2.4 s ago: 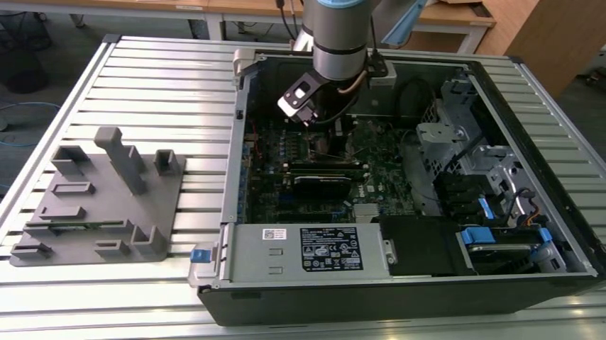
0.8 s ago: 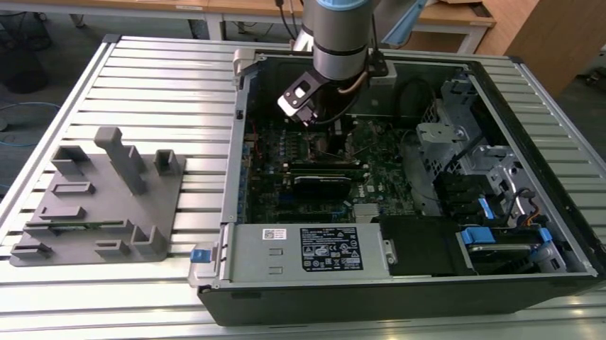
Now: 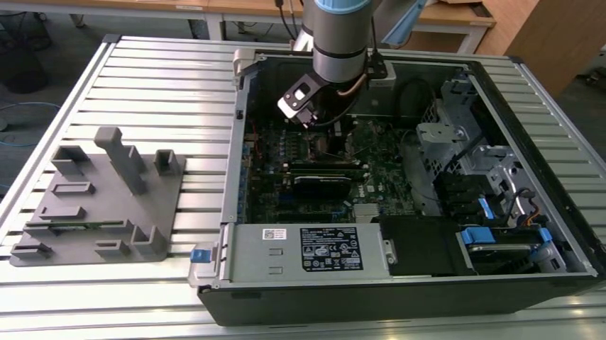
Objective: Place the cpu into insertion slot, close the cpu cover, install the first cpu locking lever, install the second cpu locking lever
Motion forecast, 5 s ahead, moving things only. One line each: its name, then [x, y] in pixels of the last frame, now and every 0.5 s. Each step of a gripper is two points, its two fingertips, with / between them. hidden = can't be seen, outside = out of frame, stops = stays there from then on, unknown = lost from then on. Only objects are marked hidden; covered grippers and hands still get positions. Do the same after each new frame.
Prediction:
gripper: [332, 163]/[329, 144] [332, 163]/[329, 144] [332, 163]/[329, 144] [332, 161]/[329, 142] [332, 161]/[329, 142] [332, 159]/[330, 143] [331, 156]/[330, 147] [331, 153]/[331, 151] stops

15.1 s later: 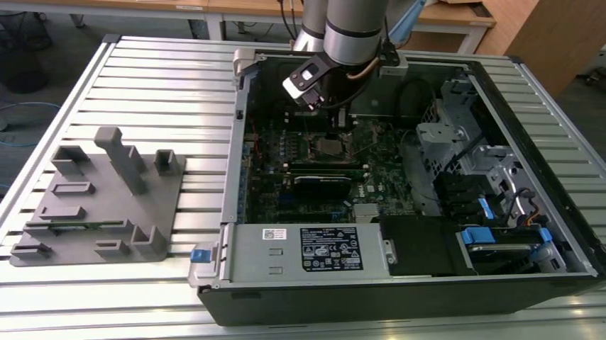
gripper: [331, 148]/[331, 148] [331, 148]/[331, 148] [332, 146]/[332, 146] [332, 144]/[332, 143] [333, 141]/[333, 141] [334, 137]/[334, 137] stops

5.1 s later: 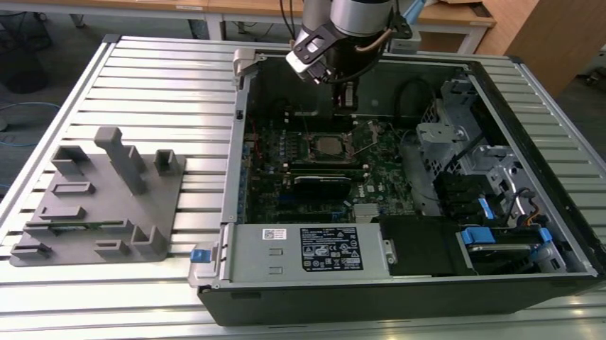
gripper: [336, 133]/[336, 133] [336, 133]/[336, 133] [336, 133]/[336, 133] [338, 133]/[338, 133] [341, 133]/[341, 133] [344, 133]/[344, 133] [345, 133]/[345, 133] [345, 133]/[345, 133] stops

